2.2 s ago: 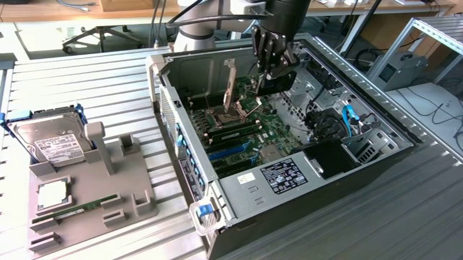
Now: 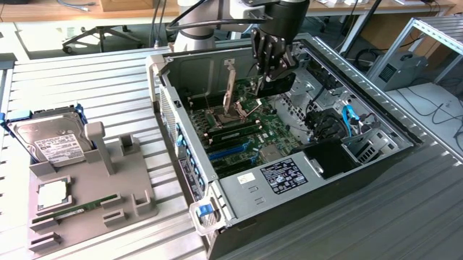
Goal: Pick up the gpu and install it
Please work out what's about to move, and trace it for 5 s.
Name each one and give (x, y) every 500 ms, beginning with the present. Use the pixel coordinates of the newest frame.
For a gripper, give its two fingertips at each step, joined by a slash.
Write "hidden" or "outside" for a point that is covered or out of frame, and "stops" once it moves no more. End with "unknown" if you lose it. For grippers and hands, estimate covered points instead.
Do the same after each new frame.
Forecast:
graphics card with metal bracket: (260, 88) (259, 90) (259, 92) (259, 94) (259, 95) (259, 96) (259, 97) stops
gripper: (261, 81)/(265, 86) (261, 84)/(264, 89) (260, 87)/(264, 92) (261, 89)/(265, 94) (261, 89)/(265, 95) (261, 90)/(265, 95) stops

